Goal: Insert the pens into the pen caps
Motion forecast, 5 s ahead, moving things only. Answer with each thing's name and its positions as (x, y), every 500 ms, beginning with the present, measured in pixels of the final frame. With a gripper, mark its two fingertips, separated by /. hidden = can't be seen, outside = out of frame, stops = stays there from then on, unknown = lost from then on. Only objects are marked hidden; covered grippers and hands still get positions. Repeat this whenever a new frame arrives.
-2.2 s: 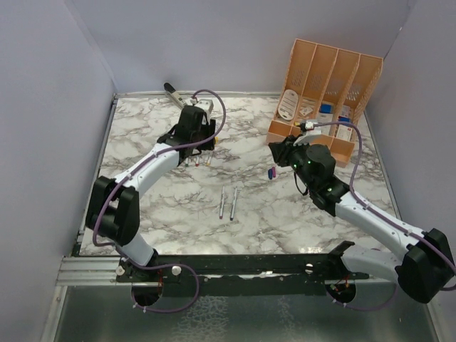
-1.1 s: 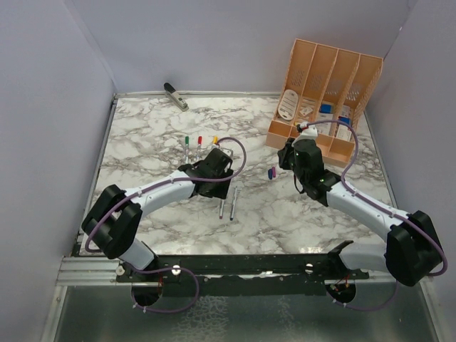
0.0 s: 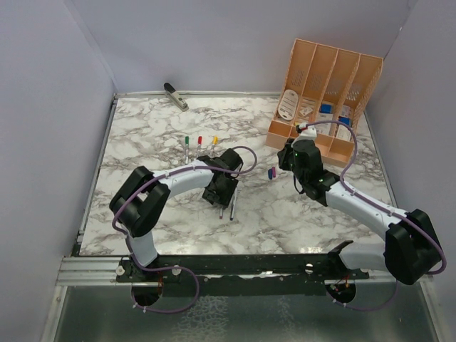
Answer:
robot's right gripper: (279, 153)/(281, 153) (279, 153)/(281, 153) (281, 153)/(283, 153) (282, 165)/(286, 166) (276, 168)/(280, 168) (272, 169)/(277, 169) (272, 170)/(276, 170) (270, 168)/(274, 168) (272, 170)/(276, 170) stops

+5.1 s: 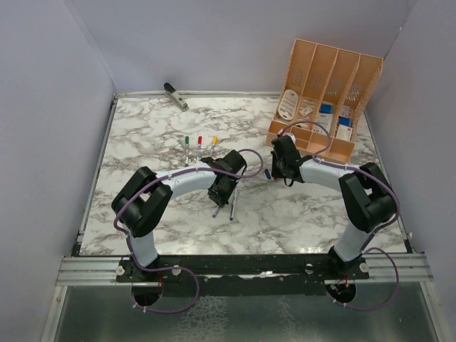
white pen with magenta tip: (222, 203) (222, 197) hidden hidden (243, 172) (250, 176) (253, 175) stops
magenta pen cap: hidden hidden hidden hidden (273, 130) (268, 141) (265, 145) (262, 148) (260, 148) stops
robot's left gripper: (222, 206)/(223, 207) (221, 202)/(222, 203) (225, 177)/(226, 177) (230, 160)/(232, 161) (245, 175)/(246, 177) (251, 178)/(252, 180) (254, 178)/(255, 179) (257, 175)/(258, 177) stops
robot's right gripper: (273, 173)/(275, 173) (275, 166)/(277, 166) (276, 156)/(278, 156) (277, 133)/(279, 133) (271, 127)/(273, 126) (269, 139)/(270, 137) (264, 144)/(264, 142) (261, 147)/(261, 144) (259, 147)/(259, 144) stops

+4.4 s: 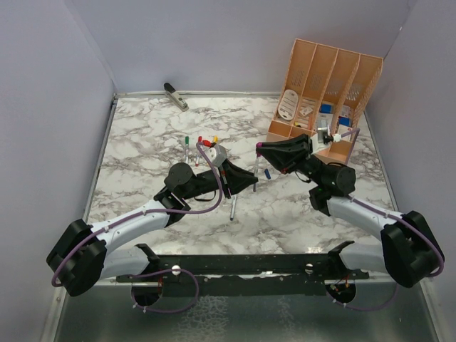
white pen with magenta tip: (256, 173) (255, 173) (254, 172) (254, 172) (253, 172) (252, 172) (245, 165) (239, 157) (232, 146) (229, 143) (227, 150)
magenta pen cap: (259, 148) (257, 150) (256, 153) (255, 155) (254, 156) (254, 157) (245, 149) (237, 142) (233, 129) (233, 127) (233, 135)
robot's left gripper: (257, 176)/(258, 177) (257, 175)/(258, 177) (257, 175)/(258, 176) (255, 172)/(255, 174) (254, 172)/(254, 174) (253, 172)/(254, 174) (250, 173)/(250, 174) (241, 160)/(242, 162) (238, 151)/(240, 152) (229, 144)/(231, 144) (228, 152)/(229, 152)
robot's right gripper: (258, 147)/(258, 145) (257, 147)/(257, 145) (254, 153)/(255, 151) (253, 154)/(254, 152) (252, 156)/(253, 154) (252, 157)/(252, 155) (246, 159)/(246, 157) (245, 154)/(247, 145) (254, 131)/(264, 118) (258, 132)/(274, 127) (258, 136)/(273, 131)

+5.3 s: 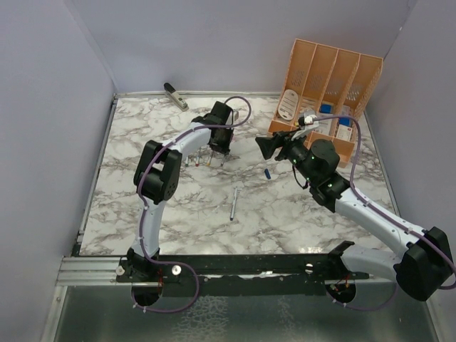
robot's left gripper: (226, 153)/(228, 153) (223, 156)/(228, 157) (221, 149)/(229, 151) (222, 172)/(231, 175) (226, 188)/(236, 191) (228, 197)/(239, 201) (229, 198)/(240, 202) (226, 206)/(235, 209) (228, 207)/(233, 209) (231, 209)/(231, 209) (230, 207)/(230, 207)
robot's right gripper: (257, 137)/(273, 133) (257, 141)/(273, 137) (260, 141)/(276, 138) (266, 160)/(277, 160) (266, 165)/(277, 165) (273, 164)/(283, 165) (280, 165)/(291, 168) (285, 162)/(295, 165) (286, 163)/(297, 166) (287, 161)/(298, 165) (281, 169)/(296, 172)

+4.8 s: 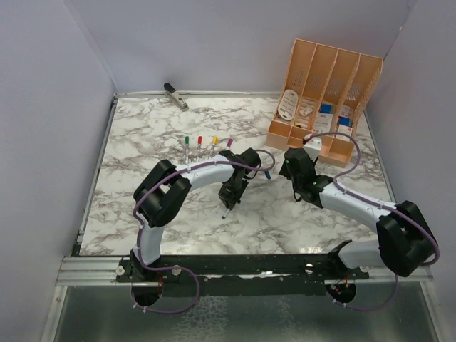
white pen with blue tip: (232, 204) (232, 193) hidden hidden hidden hidden (242, 167) (245, 170) (250, 173) stops
blue pen cap: (267, 174) (267, 174) (267, 174) hidden hidden hidden hidden (261, 135) (260, 137) (257, 143) (255, 147)
robot's left gripper: (230, 208)/(231, 209) (231, 195)/(231, 195) (221, 185)/(221, 185) (224, 179)/(225, 179) (227, 175)/(227, 176) (226, 175)/(226, 175) (235, 167)/(236, 167) (247, 178)/(247, 178) (251, 179)/(251, 179) stops
robot's right gripper: (286, 164)/(298, 167) (273, 170)/(287, 171) (261, 167)/(273, 166) (260, 169)/(271, 168) (264, 173)/(272, 172) (267, 172)/(269, 172) (260, 148)/(262, 148) (260, 134)/(261, 133) (262, 134)/(262, 133) (259, 142)/(260, 140) (256, 145)/(256, 144)

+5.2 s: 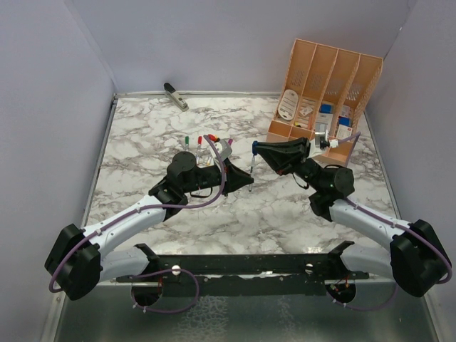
white pen with blue tip: (252, 172) (252, 173) (252, 173) (251, 172) (250, 170) (248, 168) (243, 161) (242, 154) (240, 152) (240, 151) (242, 156)
blue pen cap: (254, 148) (254, 148) (254, 150) (253, 151) (252, 152) (250, 152) (244, 144) (244, 137) (246, 135) (247, 137) (248, 144)
robot's left gripper: (254, 179)/(254, 179) (254, 179)/(254, 179) (254, 179)/(254, 179) (253, 174)/(253, 174) (252, 171)/(252, 172) (249, 171)/(249, 171) (244, 168)/(245, 168) (243, 159)/(243, 159) (240, 150)/(240, 150) (241, 155)/(242, 155) (239, 158)/(243, 159)
robot's right gripper: (256, 146)/(256, 144) (255, 146)/(255, 144) (254, 148)/(255, 146) (254, 153)/(254, 151) (253, 152)/(254, 151) (250, 153)/(250, 152) (247, 150)/(248, 149) (246, 140)/(256, 132) (272, 132)/(284, 126) (271, 137)/(284, 131) (269, 138)/(282, 133)

